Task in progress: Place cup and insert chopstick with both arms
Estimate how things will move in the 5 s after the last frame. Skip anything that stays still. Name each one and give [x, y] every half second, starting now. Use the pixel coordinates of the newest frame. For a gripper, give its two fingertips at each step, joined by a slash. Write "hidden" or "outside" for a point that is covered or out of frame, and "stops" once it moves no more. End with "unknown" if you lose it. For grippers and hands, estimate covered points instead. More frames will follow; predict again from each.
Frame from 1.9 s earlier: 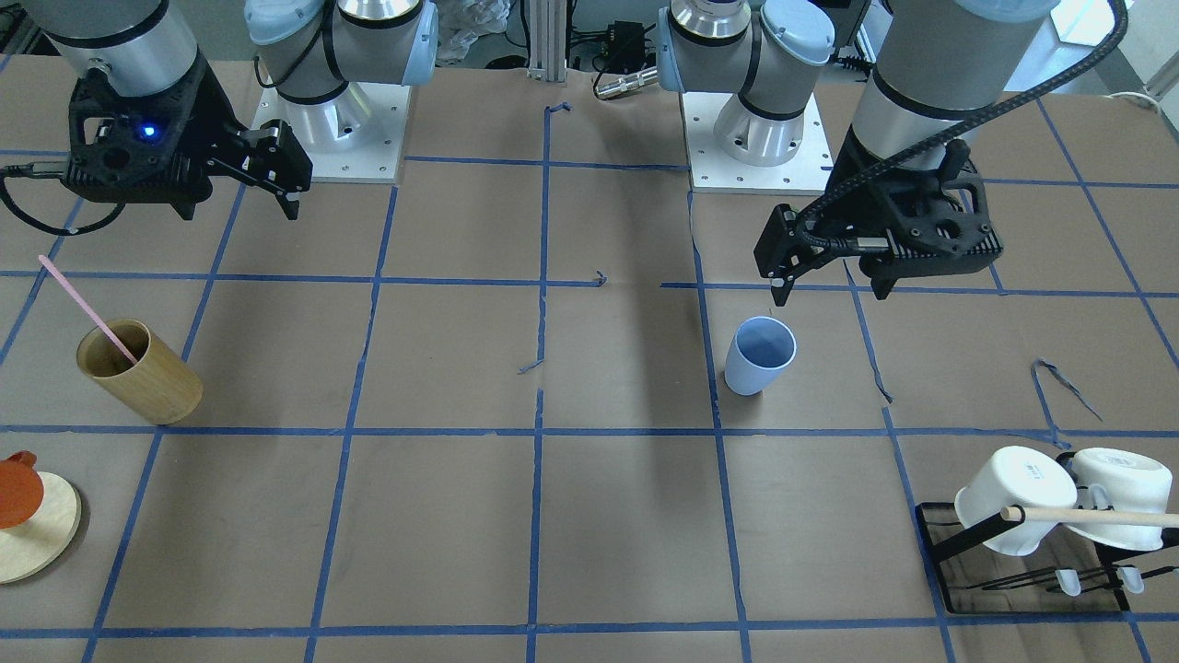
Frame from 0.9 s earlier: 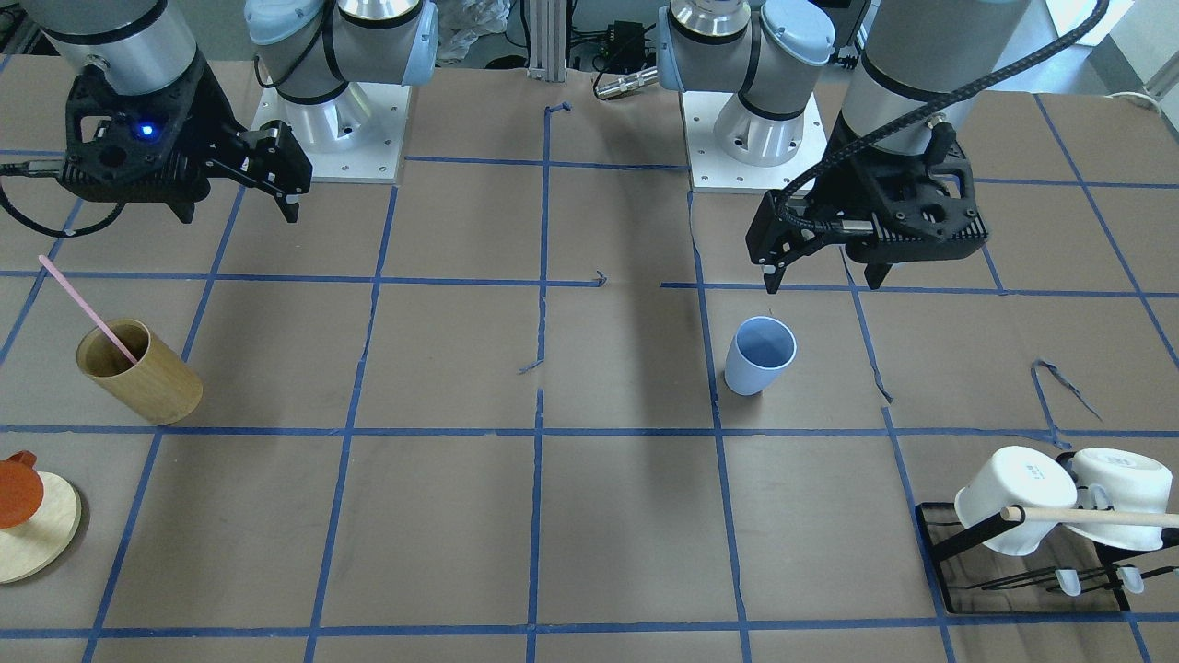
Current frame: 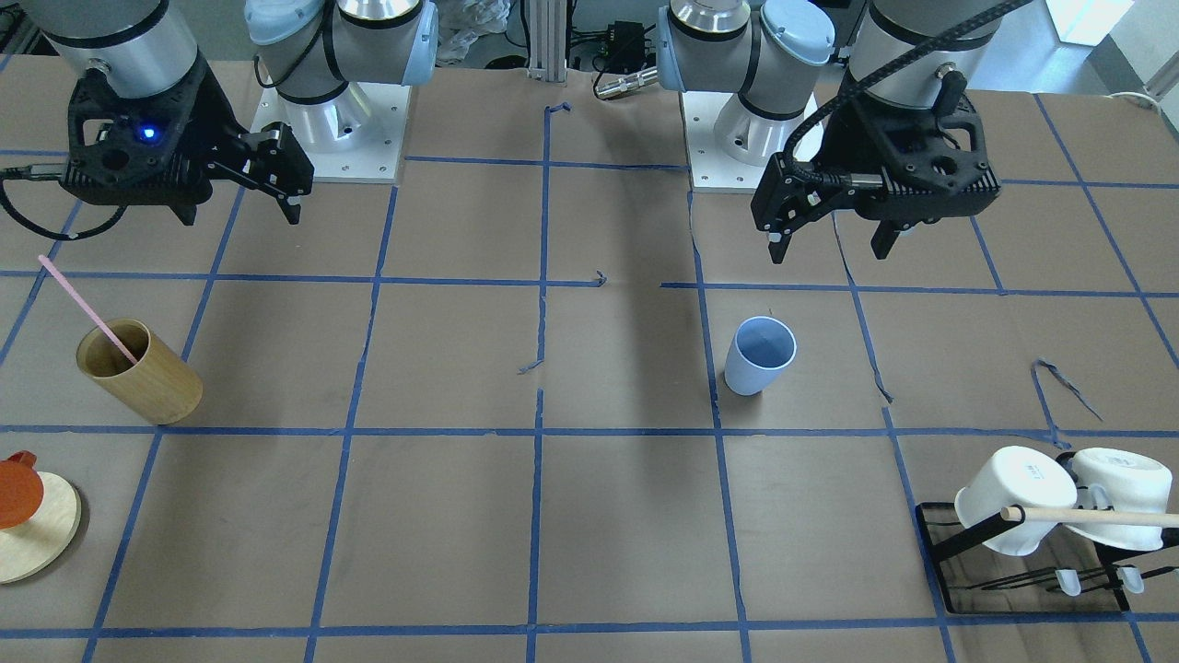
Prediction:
light blue cup: [759, 355] [759, 355] [759, 355] [759, 355] [759, 355] [759, 355] [741, 360] [673, 364] [592, 370] [513, 381] [501, 387]
robot's left gripper: [872, 253]/[779, 259] [866, 261]/[776, 266] [887, 296]/[810, 304] [868, 331]/[802, 341] [841, 335]/[779, 344] [820, 344]/[765, 350] [767, 352]/[759, 353] [701, 357]/[698, 357] [582, 362]/[579, 362] [534, 370]/[530, 371] [520, 377]/[516, 377]
robot's right gripper: [293, 216]/[198, 217] [292, 216]/[197, 216] [291, 216]/[196, 216] [288, 215]/[192, 215] [288, 216]/[192, 216] [280, 220]/[185, 219] [254, 220]/[157, 218] [209, 234]/[118, 249] [165, 233]/[79, 261] [113, 232]/[26, 263] [107, 235]/[26, 263]

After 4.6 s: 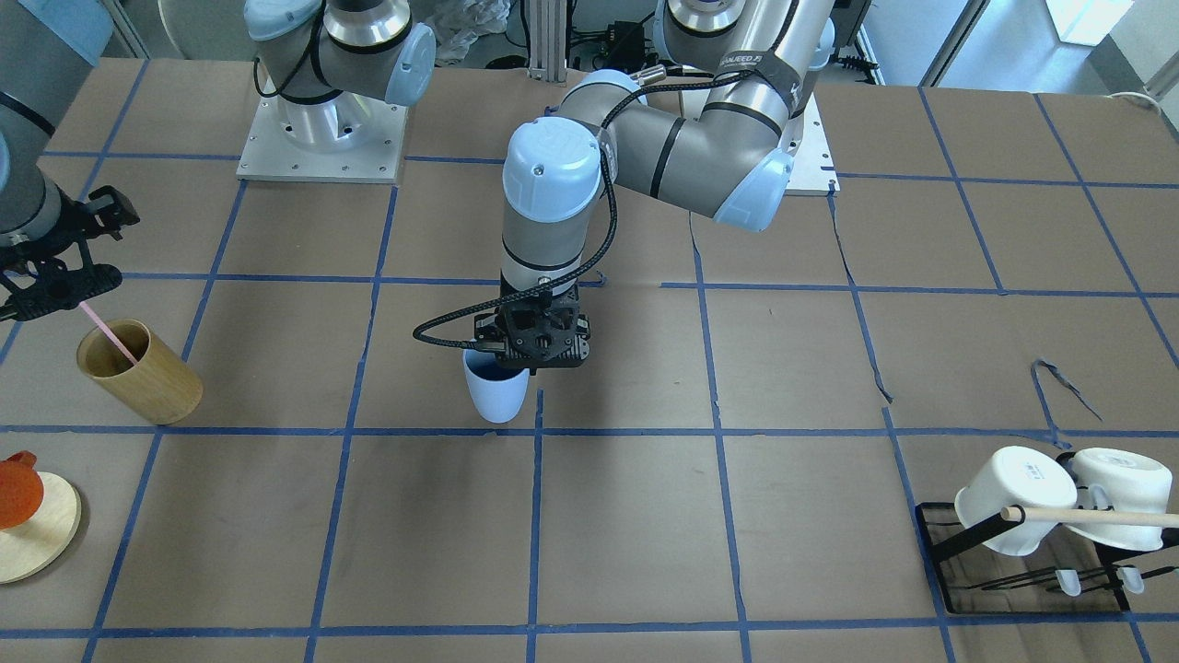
light blue cup: [496, 383] [502, 389] [508, 394] [527, 392] [552, 387] stops
pink chopstick: [103, 326] [103, 326] [103, 326] [105, 327] [107, 328] [106, 327] [100, 320] [93, 311] [80, 282] [67, 253] [146, 267]
robot's left gripper: [529, 372]/[526, 372] [518, 377]/[515, 378] [524, 381]/[521, 381] [589, 387]/[586, 387] [587, 378]/[583, 378] [579, 377]/[575, 377] [575, 376]/[572, 376] [591, 375]/[552, 374] [675, 362]/[594, 359] [830, 300]/[742, 297] [860, 254]/[770, 254]
robot's right gripper: [112, 233]/[26, 264] [108, 236]/[34, 262] [102, 243]/[56, 259] [88, 249]/[49, 261] [71, 255]/[60, 259] [70, 257]/[62, 259] [60, 250]/[51, 252] [47, 227]/[39, 230] [39, 195]/[31, 198] [7, 160]/outside [33, 152]/[23, 155]

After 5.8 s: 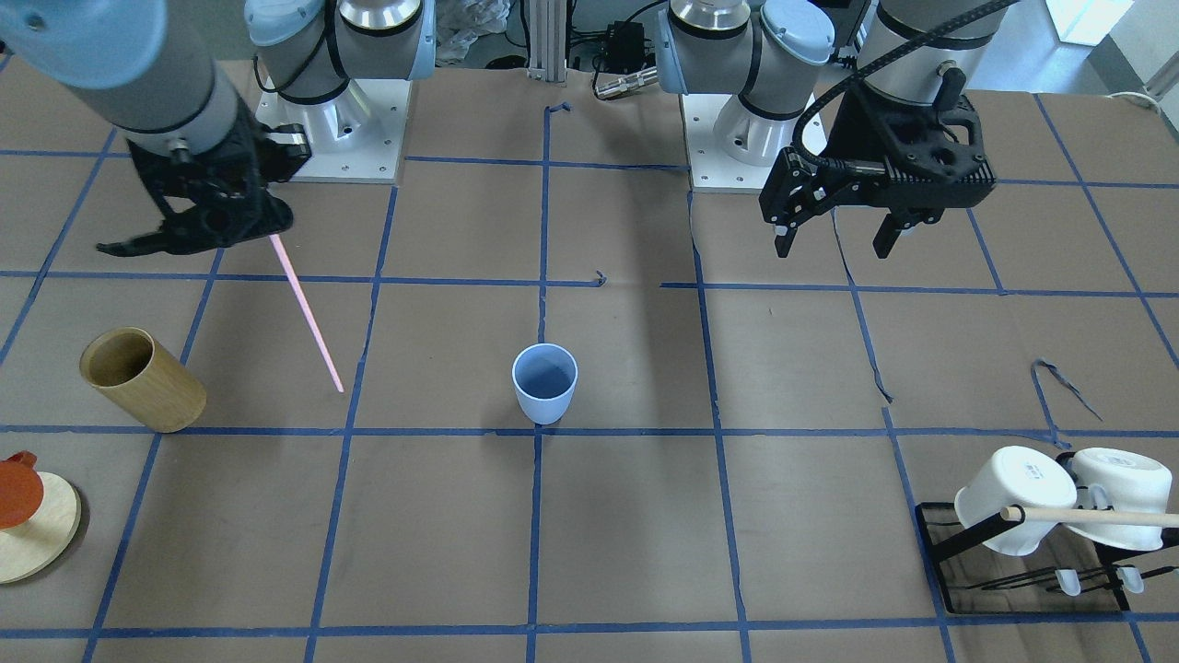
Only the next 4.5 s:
pink chopstick: [306, 308] [452, 328] [488, 328] [523, 328] [543, 334] [560, 342] stops
robot's right gripper: [319, 198]/[310, 200] [442, 210]/[435, 212] [489, 201]/[482, 204] [493, 201]/[485, 203] [498, 203]/[489, 205] [523, 199]/[475, 211] [495, 197]/[436, 209] [327, 236]/[232, 243] [231, 289]/[130, 294] [225, 265]/[121, 265]

